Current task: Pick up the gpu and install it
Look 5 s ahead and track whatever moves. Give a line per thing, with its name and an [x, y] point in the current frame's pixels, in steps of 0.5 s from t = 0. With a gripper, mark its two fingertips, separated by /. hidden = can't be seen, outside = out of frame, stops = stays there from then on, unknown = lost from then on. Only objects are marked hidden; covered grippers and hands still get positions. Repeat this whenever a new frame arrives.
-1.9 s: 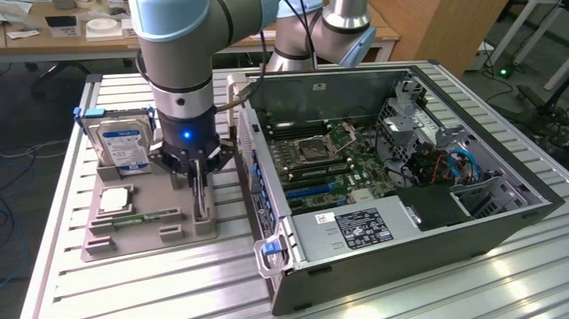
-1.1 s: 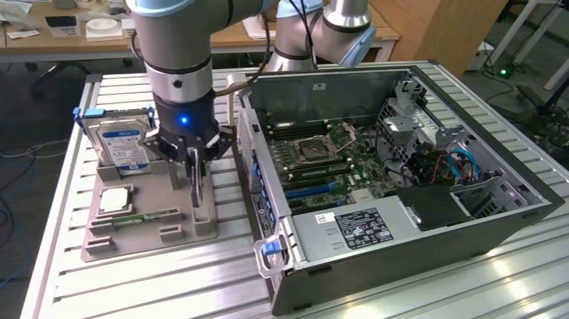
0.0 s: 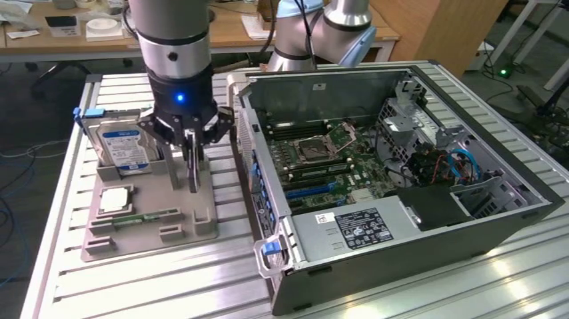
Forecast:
graphics card: [192, 157] [191, 149] [190, 141] [189, 135] [189, 129] [188, 126] [188, 124] [188, 120] [186, 113] [184, 100] [185, 93]
gripper: [200, 157]/[188, 158] [199, 149]/[187, 150] [198, 140]/[185, 141] [197, 132]/[184, 132] [196, 128]/[183, 128] [195, 126]/[182, 127] [195, 126]/[182, 127] [195, 123]/[182, 124] [194, 115]/[180, 116] [192, 105]/[178, 105] [191, 96]/[177, 97]

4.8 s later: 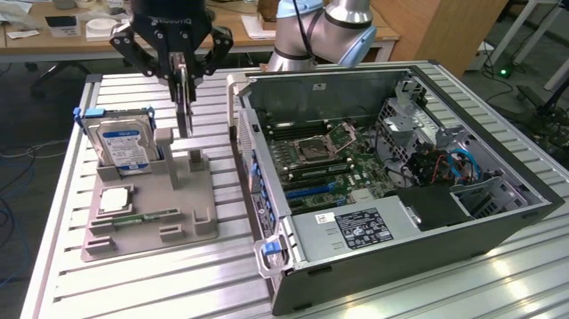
graphics card: [182, 93] [188, 92] [194, 91] [200, 90] [210, 90] [217, 89] [223, 89] [231, 88] [238, 88] [247, 88] [258, 88]
gripper: [191, 98]/[177, 99] [191, 96]/[177, 96] [196, 96]/[182, 96] [207, 95]/[193, 95] [217, 94]/[203, 94] [224, 94]/[210, 94] [228, 94]/[215, 95] [232, 95]/[218, 95] [241, 94]/[227, 94] [250, 93]/[237, 94] [260, 93]/[247, 93]

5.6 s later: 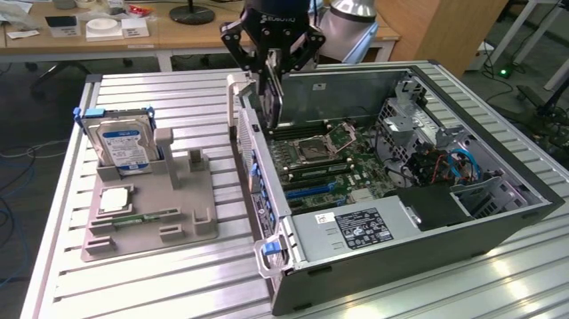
graphics card: [272, 87] [276, 87] [282, 87] [289, 86] [296, 86] [301, 86] [305, 85] [311, 85] [321, 85] [330, 84] [340, 84]
gripper: [273, 92]/[261, 92] [279, 91]/[267, 91] [283, 92]/[270, 92] [288, 93]/[276, 93] [297, 92]/[285, 92] [303, 92]/[291, 92] [305, 92]/[293, 92] [310, 92]/[298, 92] [320, 91]/[308, 92] [330, 90]/[318, 91] [339, 90]/[328, 90]

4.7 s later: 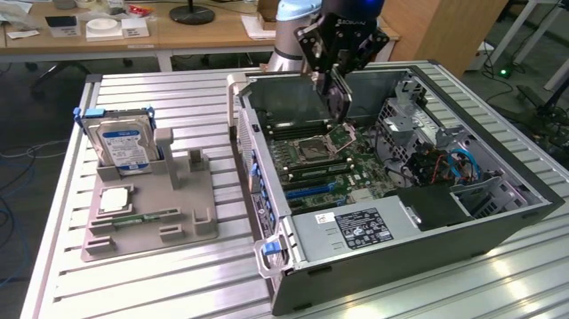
graphics card: [334, 84] [344, 84] [354, 84] [362, 84] [367, 83] stops
gripper: [334, 90]/[322, 91] [343, 89]/[332, 90] [352, 89]/[341, 89] [360, 88]/[350, 89] [370, 87]/[360, 88] stops

